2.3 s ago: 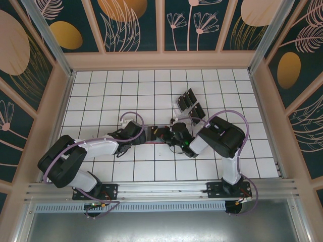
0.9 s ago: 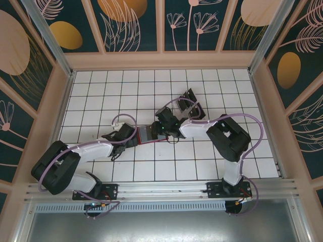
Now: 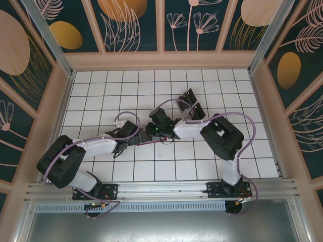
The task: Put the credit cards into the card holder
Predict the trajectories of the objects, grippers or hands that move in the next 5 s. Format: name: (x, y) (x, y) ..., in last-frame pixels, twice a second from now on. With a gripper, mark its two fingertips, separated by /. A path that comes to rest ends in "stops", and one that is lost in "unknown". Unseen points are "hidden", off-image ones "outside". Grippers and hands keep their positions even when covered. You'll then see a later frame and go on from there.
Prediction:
robot's left gripper: (116, 139)/(133, 136) (116, 138)/(133, 135) (115, 131)/(132, 127) (114, 135)/(131, 132) (114, 140)/(131, 136) (116, 141)/(133, 138) (118, 138)/(135, 134) (120, 130)/(137, 126) (125, 130)/(142, 128) (130, 132)/(146, 130) (132, 134)/(147, 132)
robot's right gripper: (148, 130)/(150, 130) (144, 131)/(150, 131) (143, 133)/(149, 134) (143, 133)/(150, 134) (142, 133)/(149, 133) (143, 132)/(149, 133) (148, 123)/(155, 124) (163, 133)/(171, 134) (170, 130)/(170, 130) stops

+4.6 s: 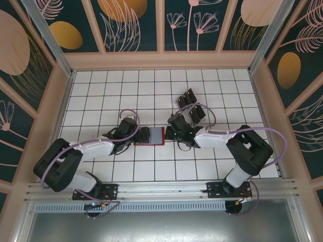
red card holder: (149, 136) (149, 136) (150, 136) (157, 135) (165, 135) stops
robot's left gripper: (131, 133)/(146, 131) (133, 133)/(148, 132) (135, 134)/(150, 132) (148, 130)/(162, 129) (160, 129)/(173, 128) (165, 134)/(179, 133) (162, 132)/(177, 131) (142, 118)/(159, 116) (137, 126)/(154, 126) (145, 134)/(161, 137) (144, 135)/(160, 138)
robot's right gripper: (169, 131)/(169, 131) (168, 132)/(168, 132) (167, 133)/(167, 133) (169, 132)/(169, 132) (179, 133)/(179, 133) (182, 135)/(182, 135) (180, 132)/(183, 134) (173, 134)/(173, 134) (171, 133)/(171, 133) stops

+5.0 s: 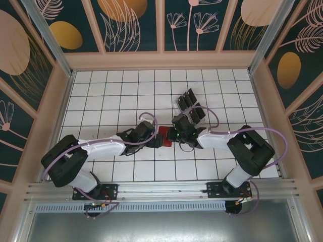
robot's left gripper: (144, 135)/(160, 138) (142, 138)/(159, 141) (142, 137)/(159, 140) (142, 137)/(159, 140) (142, 137)/(159, 139) (142, 137)/(159, 139) (142, 137)/(159, 139) (142, 137)/(159, 139) (142, 137)/(159, 139) (142, 137)/(159, 139) (137, 136)/(154, 136)
robot's right gripper: (169, 134)/(169, 134) (168, 132)/(168, 132) (170, 126)/(175, 127) (175, 131)/(179, 131) (177, 132)/(177, 132) (174, 131)/(174, 131) (169, 130)/(169, 130) (166, 130)/(166, 130) (165, 130)/(165, 130) stops

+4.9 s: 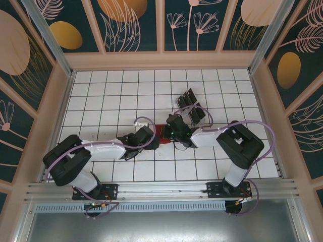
red card holder: (162, 134) (160, 134) (159, 135) (158, 136) (161, 138) (163, 140) (164, 140) (165, 141) stops
robot's left gripper: (139, 138)/(155, 139) (133, 132)/(150, 130) (130, 131)/(147, 128) (131, 132)/(148, 130) (132, 130)/(149, 129) (135, 130)/(152, 131) (137, 134)/(154, 137) (139, 136)/(155, 139) (139, 136)/(155, 138) (139, 136)/(155, 138) (134, 126)/(152, 128)
robot's right gripper: (164, 132)/(164, 132) (162, 134)/(162, 134) (158, 134)/(159, 134) (159, 134)/(159, 134) (161, 136)/(161, 136) (164, 134)/(165, 134) (166, 138)/(166, 138) (164, 138)/(164, 138) (162, 137)/(168, 137) (165, 130)/(171, 130) (173, 125)/(182, 127)

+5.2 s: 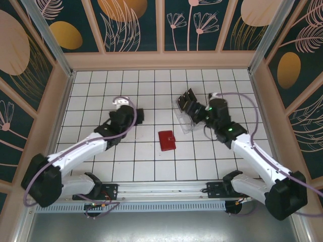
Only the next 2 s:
robot's left gripper: (120, 111)/(139, 110) (76, 105)/(95, 98) (83, 115)/(101, 111) (86, 110)/(104, 107) (86, 109)/(104, 106)
robot's right gripper: (187, 105)/(202, 111) (228, 95)/(244, 103) (224, 108)/(241, 113) (221, 109)/(238, 113) (221, 108)/(238, 112)

